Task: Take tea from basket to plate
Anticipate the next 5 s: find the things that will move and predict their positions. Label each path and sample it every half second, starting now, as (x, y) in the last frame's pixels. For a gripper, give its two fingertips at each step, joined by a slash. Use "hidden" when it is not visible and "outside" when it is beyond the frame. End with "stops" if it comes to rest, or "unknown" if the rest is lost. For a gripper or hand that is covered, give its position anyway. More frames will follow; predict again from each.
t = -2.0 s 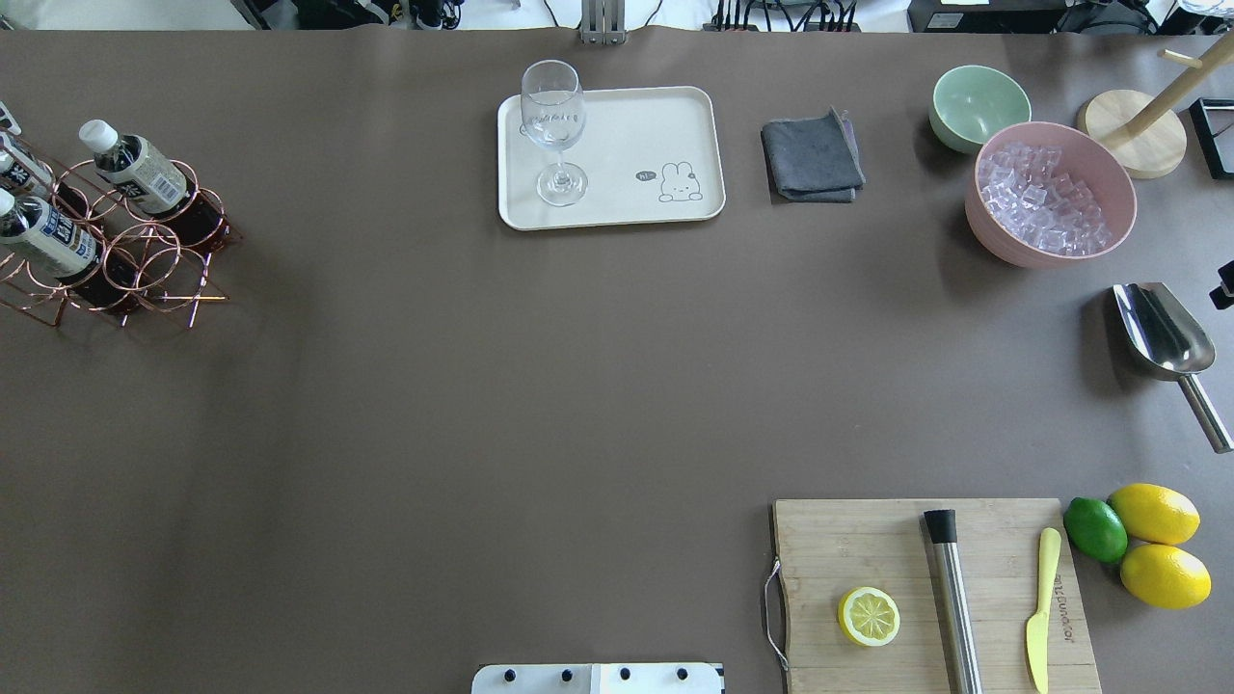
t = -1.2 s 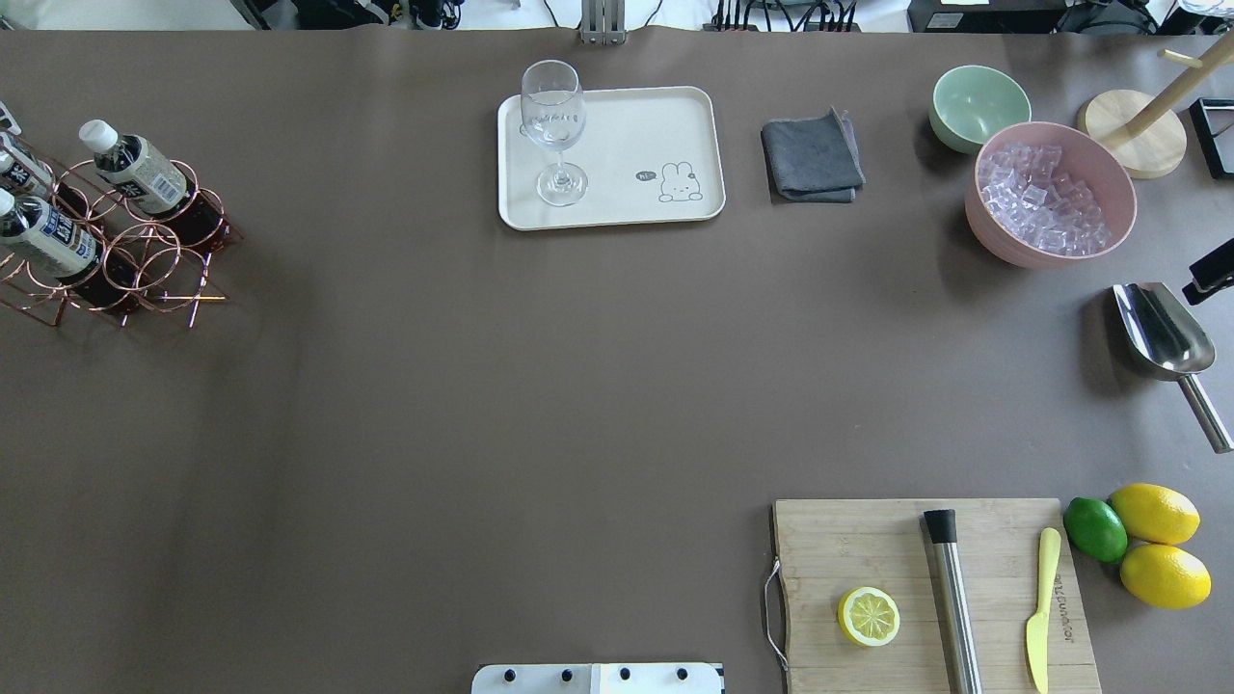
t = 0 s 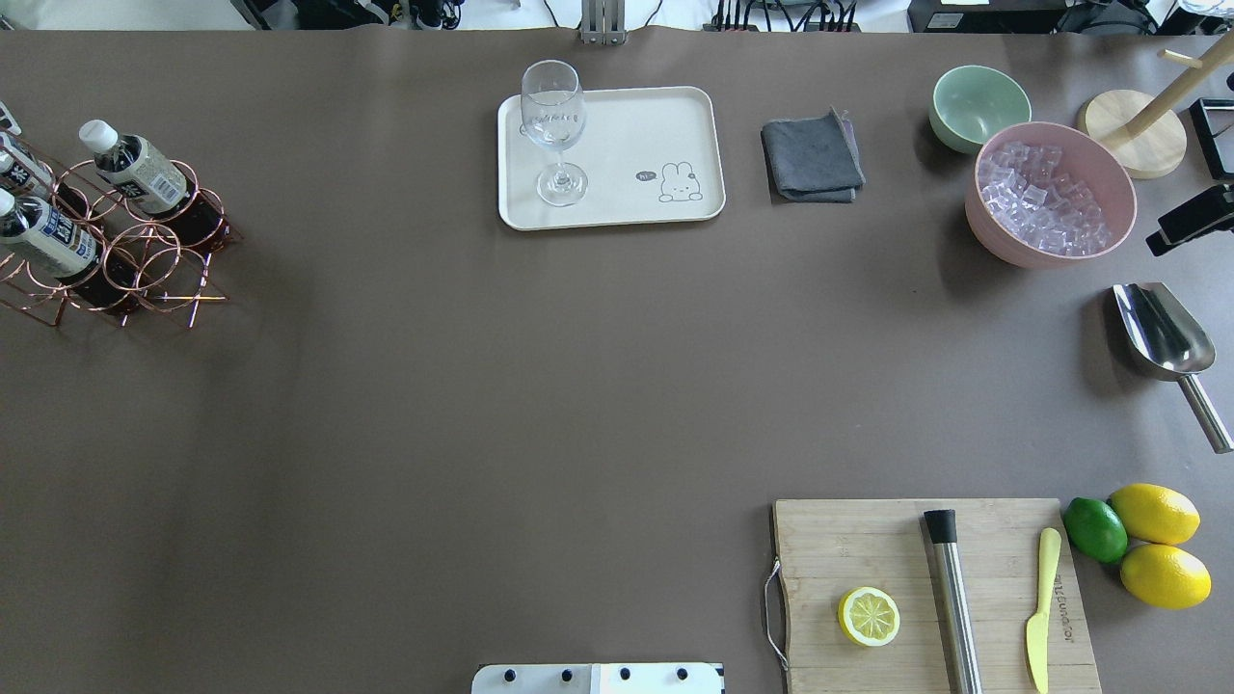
robot's right gripper: (1155, 247)/(1228, 227) (1178, 261)/outside (1203, 273)/outside (1220, 272)/outside outside outside outside outside outside (1180, 254)/outside (1068, 265)/(1126, 236)

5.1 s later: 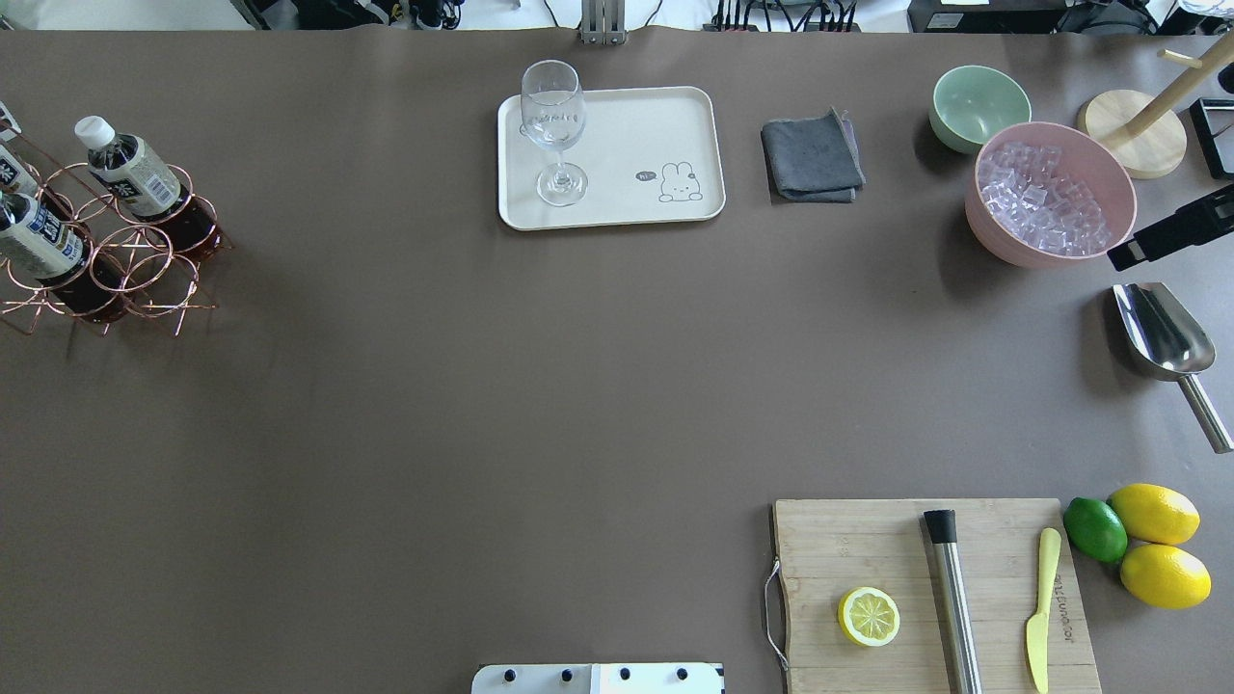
copper wire basket: (96, 235) (147, 227) (184, 228) (213, 234) (255, 242) (331, 253) (408, 263) (482, 299) (547, 351) (575, 376) (570, 405)
tea bottle with white cap: (146, 185) (211, 174) (255, 175) (287, 183) (332, 194) (415, 209) (488, 212) (559, 244) (617, 289) (642, 312) (644, 349)
tea bottle with white cap: (52, 256) (120, 248) (163, 250) (193, 258) (235, 266) (311, 275) (393, 290) (473, 331) (541, 382) (571, 409) (565, 441)
tea bottle with white cap: (17, 189) (65, 180) (101, 181) (130, 185) (177, 187) (265, 185) (331, 205) (396, 255) (455, 315) (481, 339) (478, 369)
robot's left gripper: outside outside (6, 66)/(5, 87) (59, 117)/(62, 136) (112, 73)/(107, 96) (218, 105)/(213, 129) (331, 134)/(329, 159) (423, 163)/(425, 190) (502, 224)/(507, 251) (540, 273)/(546, 299) (546, 293)/(551, 319)
robot's right gripper: (1050, 265)/(1108, 235) (1004, 254)/(1056, 219) (1008, 246)/(1064, 209) (1010, 257)/(1067, 220) (1018, 268)/(1073, 231) (1019, 270)/(1074, 233) (1017, 269)/(1072, 231) (1017, 269)/(1071, 231) (1016, 272)/(1069, 234) (963, 294)/(1007, 250) (864, 290)/(906, 241)

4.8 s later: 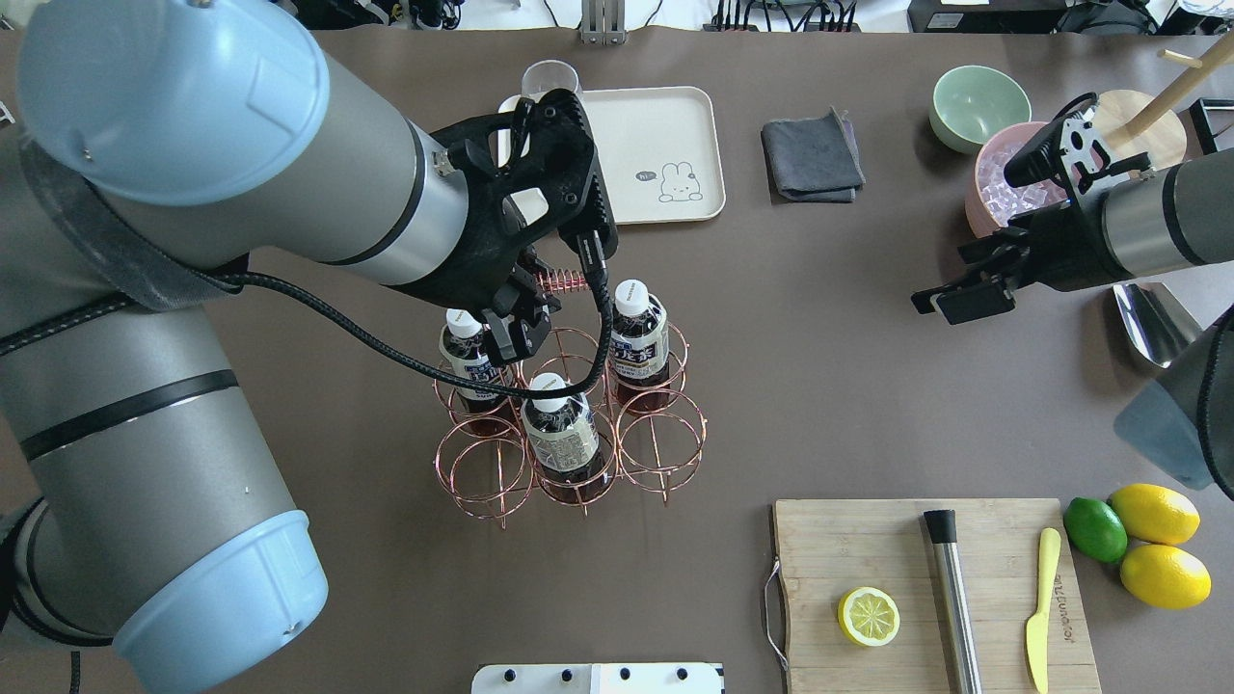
tea bottle with white cap: (640, 343) (650, 358) (655, 366) (656, 366) (656, 366) (656, 366) (656, 366) (656, 366) (657, 364) (659, 349) (666, 317)
robot's left gripper: (544, 285)/(550, 312) (552, 318)/(557, 343) (559, 339)/(563, 365) stops
robot's right gripper: (898, 298)/(941, 251) (799, 295)/(841, 241) (700, 316)/(744, 254) (659, 347)/(705, 281) (642, 377)/(689, 310) (634, 371)/(678, 311) (621, 356)/(664, 302) (623, 345)/(651, 309) (629, 326)/(647, 303) (625, 304)/(644, 280) (624, 287)/(645, 261)

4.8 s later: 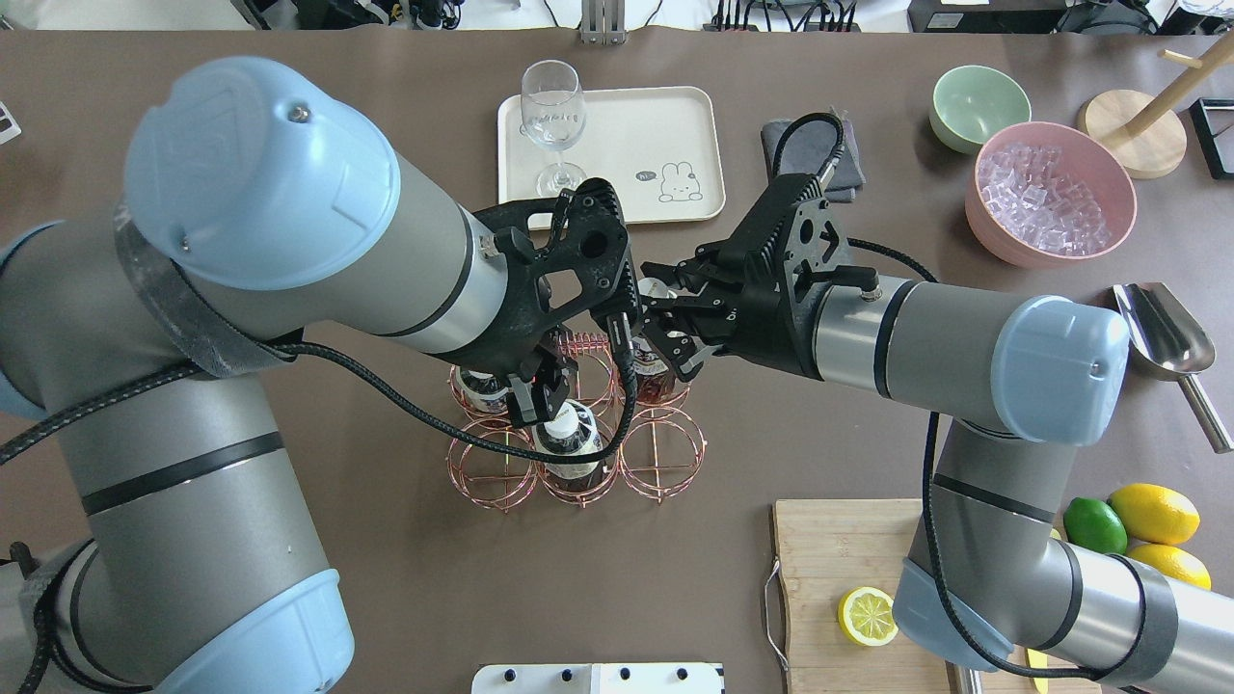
copper wire basket: (577, 418) (577, 418) (577, 418) (577, 418) (577, 417) (584, 408) (569, 376) (456, 358) (337, 346) (242, 314) (156, 282)
tea bottle with white cap: (657, 335) (680, 286) (693, 224) (681, 146) (661, 111) (661, 90) (668, 78) (658, 99) stops
tea bottle with white cap: (569, 445) (569, 445) (569, 445) (569, 445) (569, 445) (575, 439) (559, 408) (442, 392) (314, 378) (210, 338) (116, 300)
tea bottle with white cap: (486, 382) (486, 382) (486, 382) (486, 382) (486, 381) (491, 373) (479, 345) (368, 328) (248, 310) (160, 267) (82, 226)
robot's left gripper: (561, 346)/(565, 372) (561, 346)/(566, 372) (561, 346)/(565, 372) (561, 346)/(565, 371) (557, 340)/(561, 366) (541, 319)/(545, 345) (489, 265)/(492, 291) (357, 245)/(358, 272) (207, 233)/(206, 261) (47, 182)/(43, 209) outside
robot's right gripper: (622, 297)/(642, 272) (648, 242)/(669, 217) (694, 150)/(716, 127) (662, 68)/(686, 49) (632, 28)/(655, 12) outside (647, 11)/outside (622, 43)/(644, 30) (613, 38)/(636, 24) (593, 46)/(651, 11) (589, 39)/(652, 1)

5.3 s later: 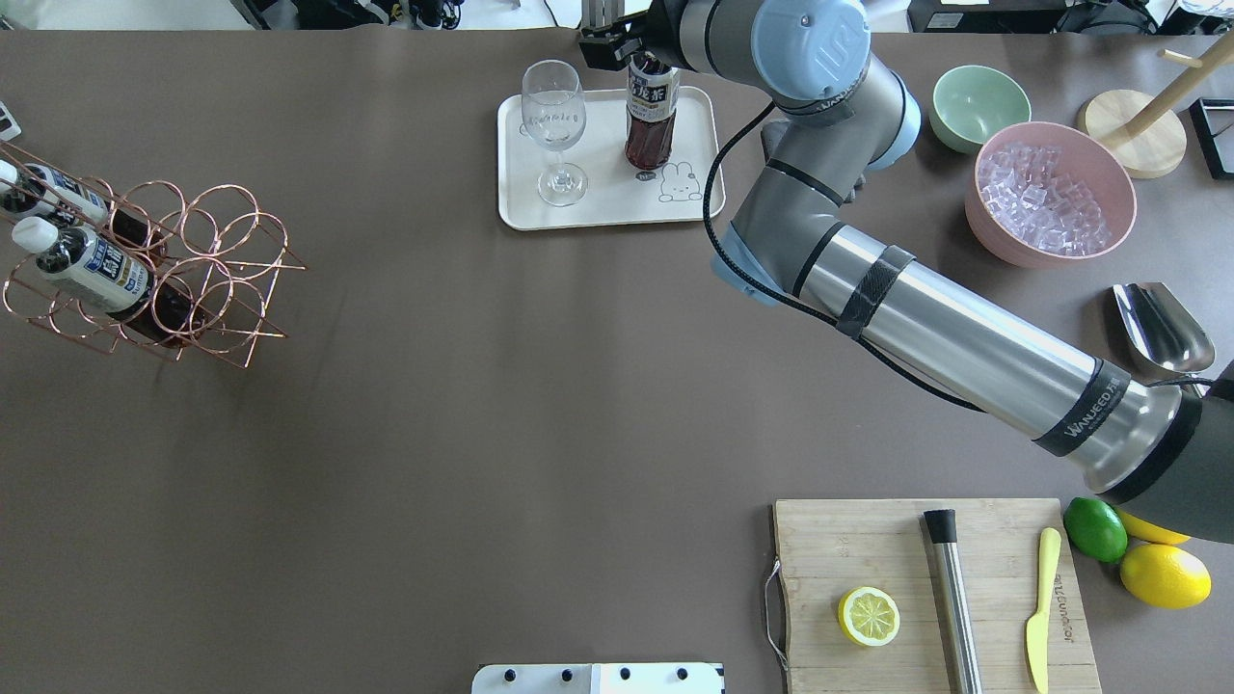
copper wire basket: (145, 264) (103, 257) (89, 237) (71, 213) (39, 180) (6, 163) (20, 167) (42, 178) (74, 196) (88, 218) (104, 215)
tea bottle with white cap: (108, 281) (56, 267) (39, 249) (23, 232) (4, 216) hidden (0, 204) (11, 208) (30, 212) (42, 233) (61, 233)
tea bottle with white cap: (75, 208) (36, 199) (25, 184) (15, 170) (0, 158) hidden (0, 154) (2, 163) (6, 161) (12, 180) (22, 172)
robot's right gripper: outside outside (766, 51)/(841, 15) (1018, 45)/(1096, 21) (1143, 177)/(1222, 163) outside outside outside outside outside outside

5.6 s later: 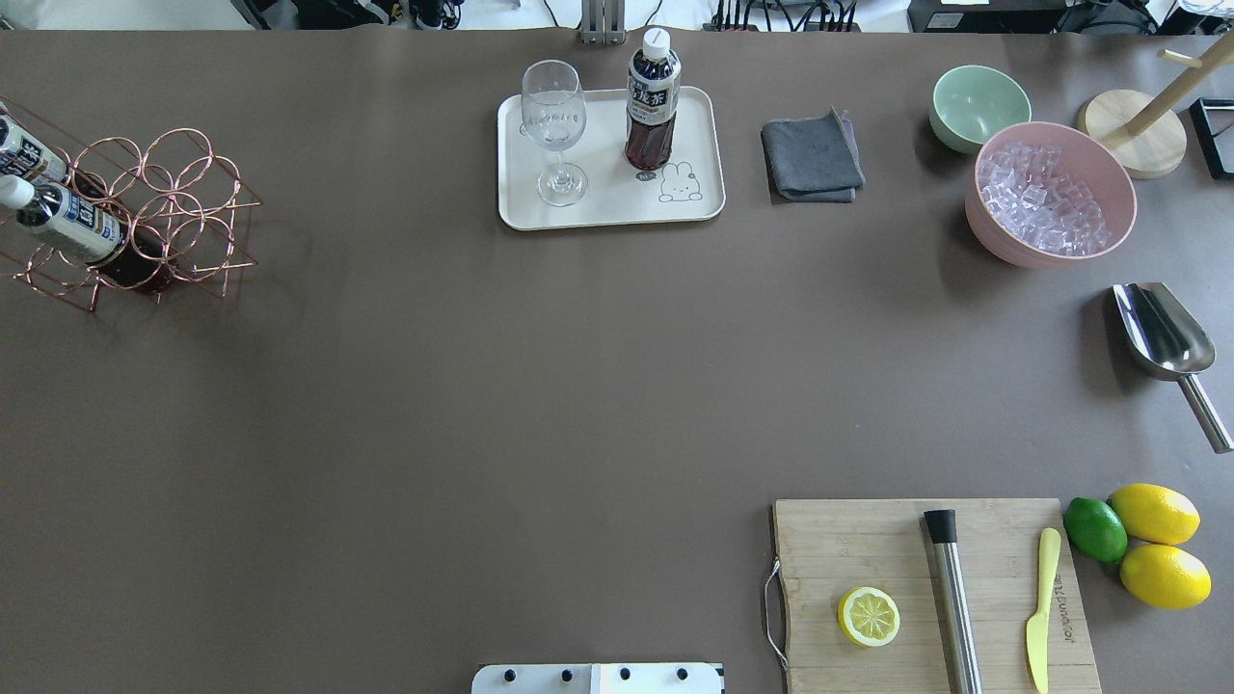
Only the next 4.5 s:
copper wire basket: (123, 210) (125, 219) (126, 229) (126, 237) (114, 228) (121, 235) stops
tea bottle with white cap: (85, 233) (90, 240) (95, 248) (99, 254) (70, 247) (81, 249) stops
tea bottle with white cap: (35, 162) (36, 175) (37, 188) (38, 199) (33, 176) (41, 183) stops

